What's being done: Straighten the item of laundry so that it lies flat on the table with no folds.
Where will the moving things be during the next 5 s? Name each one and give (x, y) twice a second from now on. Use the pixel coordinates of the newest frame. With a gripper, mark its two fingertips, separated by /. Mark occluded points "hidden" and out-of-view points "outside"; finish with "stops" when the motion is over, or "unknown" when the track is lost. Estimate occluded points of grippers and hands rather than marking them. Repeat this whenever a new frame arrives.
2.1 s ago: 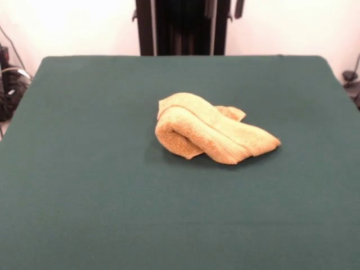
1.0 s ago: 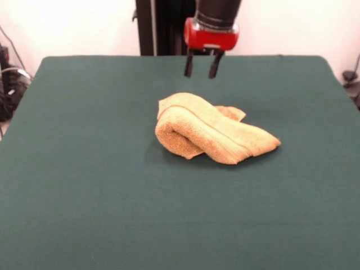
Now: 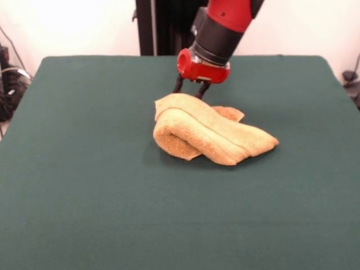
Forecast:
orange towel: (207, 132) (202, 132) (199, 131) (195, 132) (193, 131) (188, 133) stops
gripper: (192, 107)/(177, 105) (184, 108)/(169, 105) (180, 104)/(165, 100) (179, 102)/(164, 98) (175, 102)/(160, 97) (170, 102)/(155, 97) (166, 101)/(151, 94) (163, 101)/(148, 95) (156, 106)/(139, 100) (157, 107)/(140, 102) (164, 110)/(147, 105)

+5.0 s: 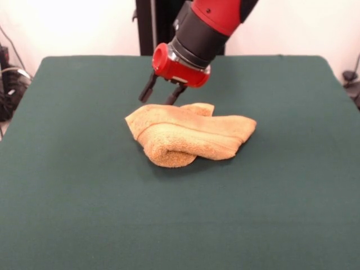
orange towel: (187, 133) (187, 133) (187, 133) (186, 136) (180, 138) (174, 139) (173, 140) (169, 139) (167, 137) (161, 132) (135, 130)
gripper: (164, 110)/(147, 105) (169, 111)/(152, 107) (178, 110)/(161, 106) (182, 113)/(167, 107) (169, 121)/(155, 116) (160, 134)/(146, 129) (159, 135)/(145, 130) (146, 128)/(142, 127) (140, 124)/(140, 124) (134, 115)/(134, 115) (102, 107)/(102, 107)

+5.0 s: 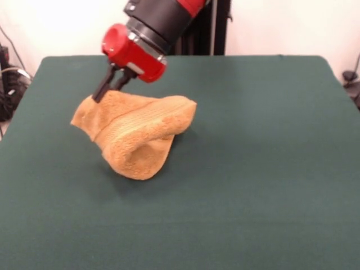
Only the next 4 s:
orange towel: (135, 130) (118, 137) (123, 148) (136, 145) (148, 146) (161, 144) (174, 137) (192, 128) (201, 125)
gripper: (104, 107)/(104, 107) (80, 114)/(80, 114) (98, 128)/(98, 128) (131, 116)/(131, 116) (151, 116)/(151, 116) (173, 115)/(173, 115) (200, 107)/(200, 107) (228, 98)/(228, 98) (239, 97)/(239, 97)

